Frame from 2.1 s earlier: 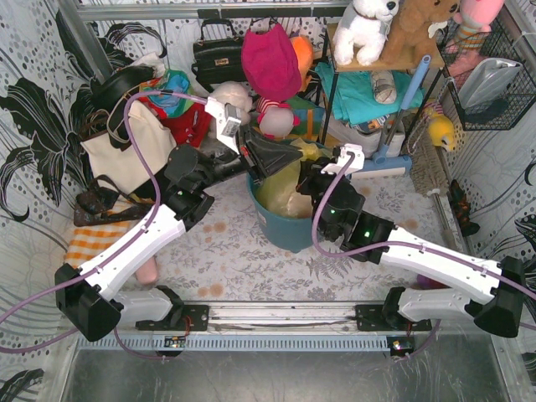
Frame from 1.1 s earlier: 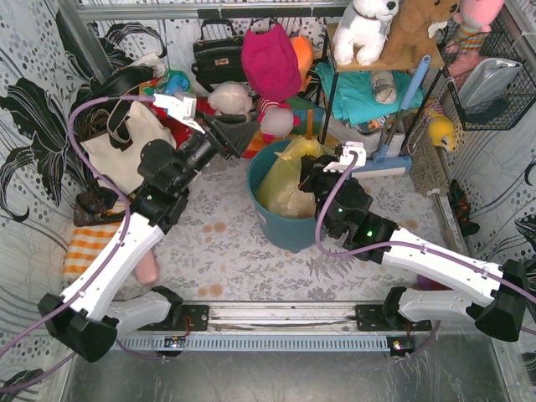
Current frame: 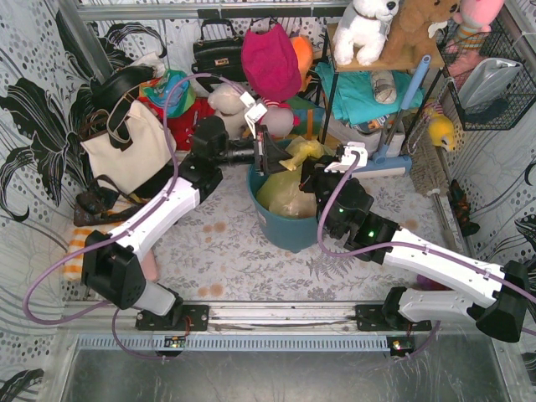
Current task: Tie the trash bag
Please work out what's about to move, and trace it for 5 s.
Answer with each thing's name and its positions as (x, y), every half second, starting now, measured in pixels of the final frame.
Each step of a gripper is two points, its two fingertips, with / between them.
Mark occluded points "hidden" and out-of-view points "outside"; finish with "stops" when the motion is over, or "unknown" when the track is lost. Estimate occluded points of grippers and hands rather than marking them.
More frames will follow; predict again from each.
robot's left gripper: (299, 162)/(299, 162) (297, 179)/(297, 179) (295, 193)/(295, 193) (268, 158)/(276, 165) (281, 146)/(294, 157) (295, 160)/(295, 160) (294, 183)/(294, 183) (296, 200)/(296, 200) (290, 195)/(291, 199) (284, 198)/(287, 207) (263, 182)/(273, 195)
robot's right gripper: (304, 155)/(304, 155) (302, 158)/(302, 158) (300, 155)/(300, 155) (300, 156)/(300, 156) (301, 156)/(301, 156) (300, 156)/(300, 156) (298, 152)/(298, 152) (299, 150)/(299, 150) (283, 156)/(283, 156) (268, 165)/(268, 165) (262, 172)/(262, 172)

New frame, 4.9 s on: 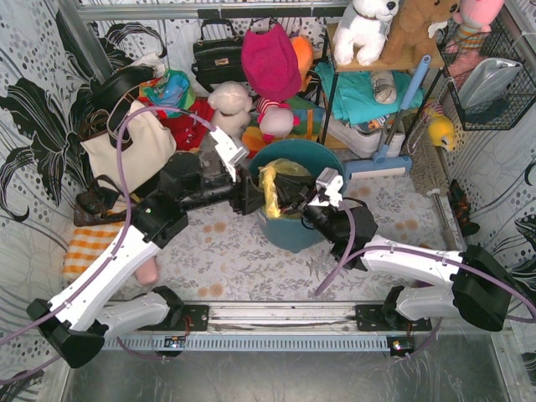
robot's left gripper: (268, 186)/(277, 198) (254, 170)/(265, 184) (270, 156)/(280, 167) (283, 170)/(285, 173) (287, 176)/(289, 181) (263, 155)/(273, 165) (252, 160)/(261, 160) (253, 171)/(260, 170) (264, 174)/(270, 173) (265, 193)/(272, 192) (255, 189)/(265, 188)

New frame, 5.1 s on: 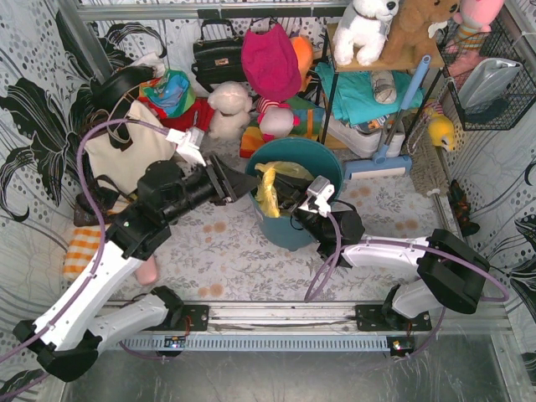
robot's left gripper: (251, 182)/(260, 181) (251, 170)/(261, 169) (254, 164)/(265, 163) (255, 162)/(266, 162) (256, 162)/(266, 162) (261, 164)/(266, 164) (263, 160)/(263, 160) (255, 156)/(255, 156) (253, 148)/(253, 148) (255, 146)/(255, 146) (259, 149)/(259, 149)
robot's right gripper: (258, 166)/(258, 166) (257, 167)/(257, 167) (258, 166)/(258, 166) (258, 166)/(258, 166) (258, 166)/(258, 166) (258, 166)/(258, 166) (258, 166)/(258, 166) (259, 166)/(260, 165) (270, 173)/(274, 169) (262, 178)/(270, 170) (256, 189)/(263, 185)

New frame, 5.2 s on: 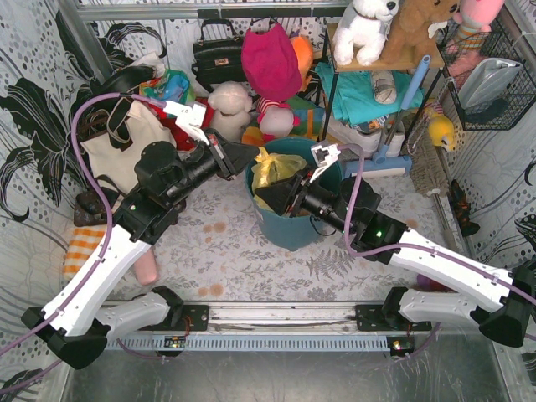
robot's left gripper: (259, 149)/(259, 149) (261, 148)/(261, 148) (261, 147)/(261, 147) (262, 142)/(262, 142) (256, 135)/(256, 135) (269, 139)/(269, 139) (270, 141)/(272, 142) (242, 131)/(256, 134) (252, 156)/(269, 148) (260, 155)/(270, 144) (269, 147)/(273, 143)
robot's right gripper: (257, 189)/(263, 186) (269, 186)/(271, 185) (278, 189)/(278, 189) (294, 203)/(294, 203) (301, 217)/(301, 217) (288, 173)/(301, 167) (274, 157)/(288, 152) (273, 149)/(282, 146) (276, 156)/(288, 151) (291, 171)/(305, 165) (287, 197)/(299, 192)

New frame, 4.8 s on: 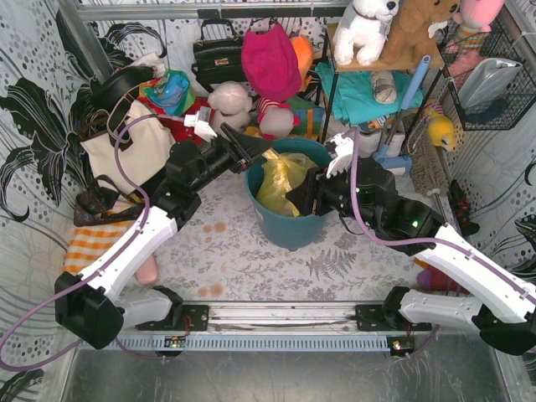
robot's left gripper: (267, 148)/(273, 141) (269, 147)/(273, 143) (272, 145)/(274, 144) (276, 144)/(276, 144) (274, 148)/(274, 148) (269, 146)/(269, 146) (259, 149)/(259, 149) (255, 149)/(255, 149) (271, 150)/(271, 150) (289, 137)/(289, 137) (294, 139)/(294, 139)
robot's right gripper: (287, 194)/(300, 188) (283, 202)/(294, 198) (289, 206)/(289, 206) (284, 198)/(284, 198) (289, 170)/(289, 170) (315, 150)/(315, 150) (347, 160)/(347, 160) (360, 162)/(360, 162) (330, 158)/(347, 160) (305, 181)/(326, 175) (316, 186)/(335, 180)

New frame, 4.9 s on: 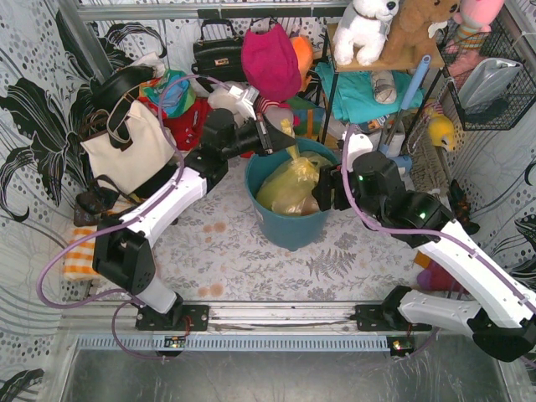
robot's left gripper: (294, 139)/(294, 139) (295, 139)/(295, 139) (293, 136)/(293, 136) (290, 124)/(290, 124) (287, 119)/(287, 119) (285, 133)/(285, 133) (287, 134)/(287, 134) (287, 130)/(287, 130) stops
robot's right gripper: (314, 191)/(334, 184) (317, 183)/(331, 177) (316, 187)/(316, 187) (283, 193)/(283, 193) (286, 192)/(286, 192) (286, 193)/(290, 188) (306, 177)/(319, 173) (313, 171)/(327, 168) (315, 176)/(326, 174) (311, 190)/(319, 189) (312, 193)/(321, 192)

